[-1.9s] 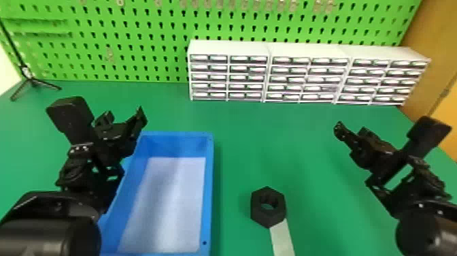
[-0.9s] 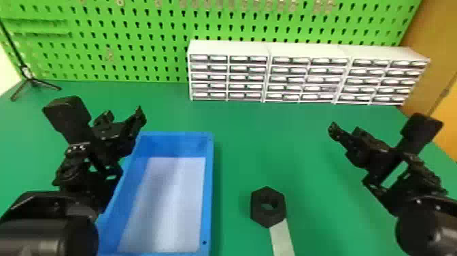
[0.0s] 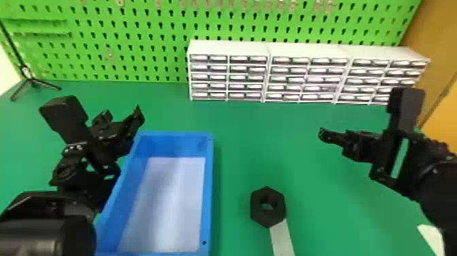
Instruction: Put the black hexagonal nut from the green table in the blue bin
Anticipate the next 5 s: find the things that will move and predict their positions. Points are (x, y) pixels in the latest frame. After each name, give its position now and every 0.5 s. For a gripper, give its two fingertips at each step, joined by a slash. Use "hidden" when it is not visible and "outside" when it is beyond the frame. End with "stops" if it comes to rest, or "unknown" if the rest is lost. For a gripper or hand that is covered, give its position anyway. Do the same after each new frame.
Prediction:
robot's right gripper: (320, 129)/(343, 131) (312, 149)/(336, 150) (310, 153)/(335, 152) (301, 162)/(325, 160) (297, 168)/(322, 165) (293, 174)/(317, 169) (290, 174)/(314, 168) (289, 174)/(312, 169) stops

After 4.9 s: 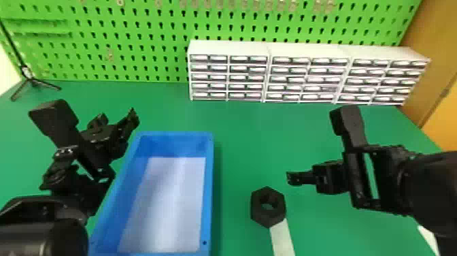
black hexagonal nut: (268, 207) (268, 207) (268, 207) (268, 207) (268, 207) (269, 207) (272, 209) (272, 211) (275, 209) (275, 206) (275, 175)
robot's right gripper: (287, 174)/(310, 169) (288, 177)/(310, 172) (277, 185)/(299, 180) (271, 195)/(292, 190) (271, 197)/(292, 191) (272, 201)/(293, 196) (274, 204)/(294, 198) (274, 207)/(294, 201) (279, 206)/(285, 204) (278, 205)/(285, 203) (297, 186)/(304, 185)

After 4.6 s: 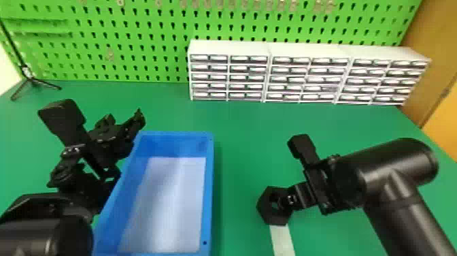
black hexagonal nut: (276, 206) (275, 167) (275, 128) (275, 89) (242, 110) (208, 131) (175, 152) (169, 160) (177, 157) (166, 167) (166, 167)
robot's right gripper: (279, 203)/(286, 201) (302, 180)/(309, 178) (310, 121)/(317, 121) (279, 84)/(286, 83) (222, 96)/(229, 93) (191, 124)/(198, 120) (178, 143)/(184, 139) (172, 152)/(178, 147) (168, 160)/(187, 145) (170, 160)/(189, 145) (179, 154)/(198, 140)

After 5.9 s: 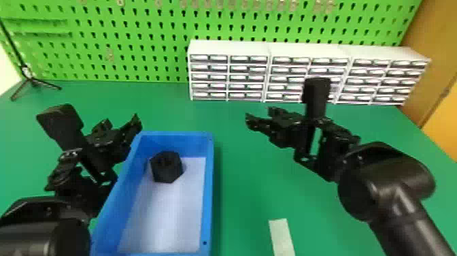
robot's left gripper: (113, 119)/(138, 115) (114, 119)/(139, 114) (113, 117)/(138, 113) (109, 115)/(134, 110) (100, 112)/(125, 107) (91, 108)/(117, 103) (87, 106)/(113, 101) (90, 108)/(116, 103) (95, 108)/(121, 103) stops
robot's right gripper: (245, 112)/(266, 107) (290, 108)/(311, 107) (330, 111)/(353, 113) (356, 116)/(380, 121) (367, 118)/(391, 124) (357, 112)/(381, 117) (348, 112)/(371, 117) (349, 117)/(373, 121) stops

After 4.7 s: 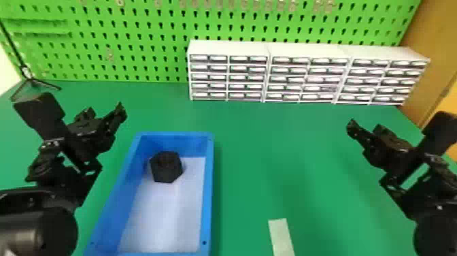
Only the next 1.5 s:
robot's right gripper: (352, 118)/(376, 123) (351, 117)/(374, 122) (350, 114)/(374, 118) (348, 110)/(372, 114)

